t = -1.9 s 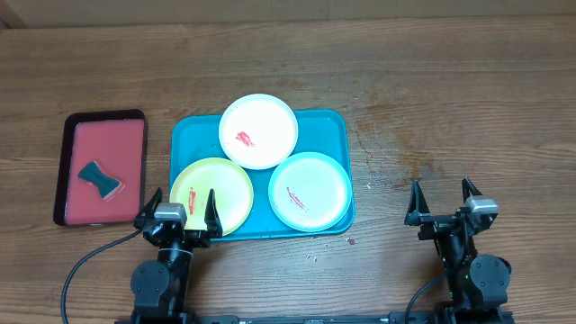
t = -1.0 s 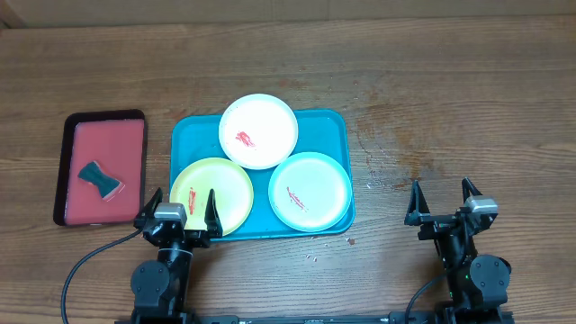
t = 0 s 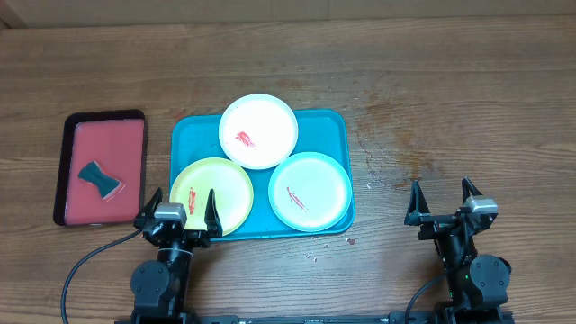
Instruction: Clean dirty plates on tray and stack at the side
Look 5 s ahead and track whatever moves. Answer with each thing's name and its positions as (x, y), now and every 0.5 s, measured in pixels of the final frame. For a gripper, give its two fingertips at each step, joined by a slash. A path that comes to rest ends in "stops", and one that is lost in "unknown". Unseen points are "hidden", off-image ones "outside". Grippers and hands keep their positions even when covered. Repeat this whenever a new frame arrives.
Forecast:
robot's left gripper: (162, 190)/(210, 190) (160, 190)/(209, 190) (174, 177)/(226, 192) (167, 168)/(226, 191) (149, 123)/(207, 134) (44, 162)/(87, 123) (37, 194)/(62, 155) (81, 186)/(101, 160) (82, 187)/(103, 164) (86, 184)/(98, 171) (97, 204)/(125, 172)

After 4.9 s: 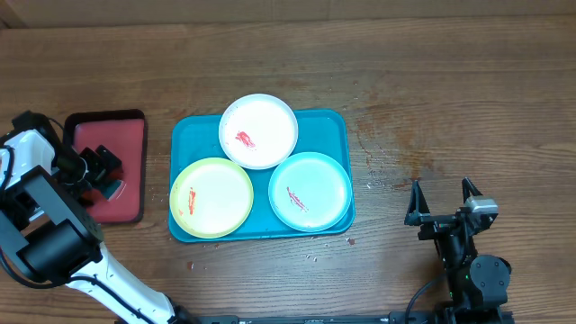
green and pink sponge: (102, 181) (100, 176) (98, 173) (99, 176) (90, 163) (81, 151) (91, 166) (101, 178) (101, 170) (161, 165) (212, 188)
robot's left gripper: (93, 202)/(121, 170) (116, 188)/(116, 188) (90, 185)/(116, 154) (100, 174)/(100, 173) (97, 145)/(97, 145) (107, 166)/(107, 166) (69, 147)/(69, 147) (90, 170)/(90, 170) (107, 176)/(107, 176) (153, 148)/(153, 148) (223, 189)/(223, 189)

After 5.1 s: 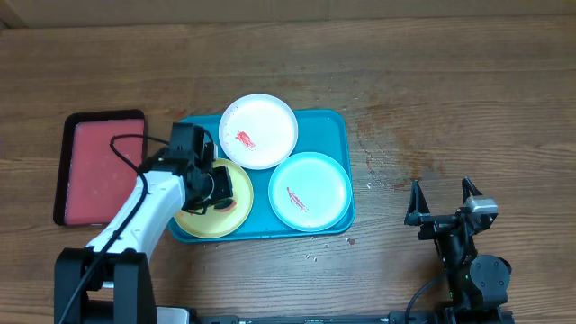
robot's left gripper: (224, 192)/(224, 192) (199, 197)/(221, 189) (136, 157)/(179, 134) (138, 159)/(180, 135) (138, 161)/(181, 137) (138, 161)/(181, 138) (138, 162)/(181, 138) (138, 162)/(181, 139) (140, 163)/(180, 140) (189, 170)/(206, 162) (214, 189)/(229, 182)
robot's right gripper: (415, 182)/(463, 179) (415, 182)/(463, 179) (416, 178)/(464, 173) (422, 180)/(480, 156) (347, 117)/(371, 99) (262, 148)/(301, 136) (243, 165)/(261, 159) (249, 179)/(262, 176) (245, 187)/(257, 184) (248, 184)/(254, 182) (251, 181)/(257, 179)

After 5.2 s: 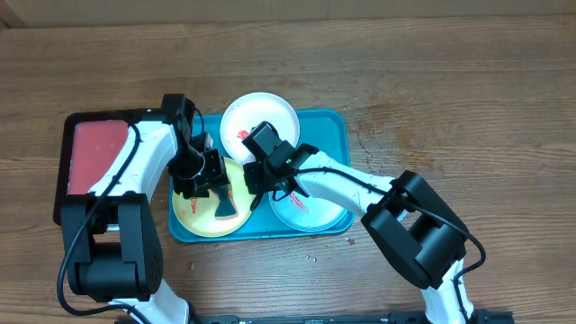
green and pink sponge: (223, 198) (224, 198) (223, 198) (217, 200) (216, 193) (215, 185) (192, 198) (191, 197) (203, 194) (165, 191) (100, 183)
yellow plate: (213, 196) (214, 196) (214, 196) (212, 195) (212, 196) (213, 196) (214, 196) (215, 196) (218, 196) (219, 194) (225, 161)
robot's left gripper: (209, 194)/(230, 186) (211, 199)/(234, 191) (219, 203)/(232, 198) (216, 200)/(216, 200) (182, 197)/(182, 197) (217, 182)/(217, 182) (186, 197)/(186, 197) (199, 194)/(199, 194) (198, 201)/(199, 201) (165, 177)/(165, 177) (90, 176)/(90, 176)
robot's right gripper: (252, 180)/(258, 179) (251, 184)/(257, 182) (252, 185)/(254, 184) (251, 184)/(253, 184) (251, 185)/(254, 185) (252, 185)/(254, 185) (254, 185)/(257, 184) (255, 187)/(257, 186) (257, 185)/(257, 185) (258, 184)/(258, 184) (264, 139)/(264, 139)

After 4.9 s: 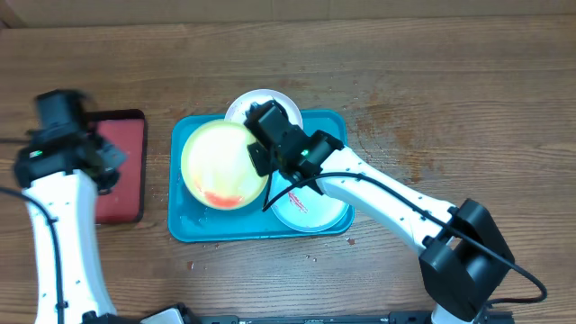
yellow plate: (225, 165) (232, 143) (238, 138) (234, 139) (231, 141) (269, 134) (334, 120) (399, 106) (411, 124) stops
robot's left gripper: (98, 171)/(99, 171) (91, 184)/(91, 184) (92, 184)/(92, 183) (92, 182)/(92, 182) (94, 181)/(94, 181) (93, 181)/(94, 181) (93, 180)/(93, 180) (93, 179)/(93, 179) (95, 178)/(95, 178) (98, 178)/(98, 177) (101, 177)/(101, 177)
robot's right gripper: (264, 146)/(264, 146) (268, 119)/(268, 119) (252, 108)/(252, 108) (248, 127)/(248, 127) (259, 123)/(259, 123) (254, 121)/(254, 121) (362, 79)/(362, 79) (447, 110)/(447, 110) (441, 125)/(449, 130) (356, 95)/(372, 99) (292, 118)/(313, 114)

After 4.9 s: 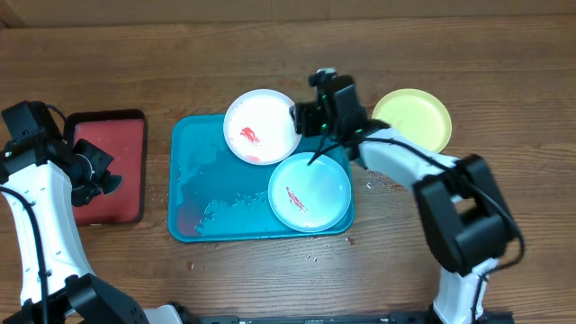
green and pink sponge: (105, 182) (105, 182) (105, 181) (106, 181) (107, 180) (108, 179) (108, 180) (125, 173) (165, 158) (210, 143) (231, 144)
white plate: (263, 127) (259, 129) (247, 139) (247, 139) (245, 147) (244, 155) (244, 157) (240, 159) (238, 158) (237, 155) (236, 152)
robot's left gripper: (101, 177)/(101, 177) (101, 176)/(101, 176) (100, 175)/(101, 175) (102, 175)/(102, 175) (103, 175)/(103, 174) (103, 173)/(103, 173) (103, 174)/(103, 174) (122, 164)/(122, 164) (166, 148)/(166, 147) (211, 142)/(211, 142) (244, 146)/(244, 146)
robot's right gripper: (292, 112)/(315, 108) (286, 138)/(297, 135) (269, 141)/(286, 134) (272, 125)/(289, 117) (282, 128)/(283, 128) (265, 131)/(277, 124) (267, 144)/(279, 136) (272, 143)/(274, 142) (275, 148)/(275, 148) stops

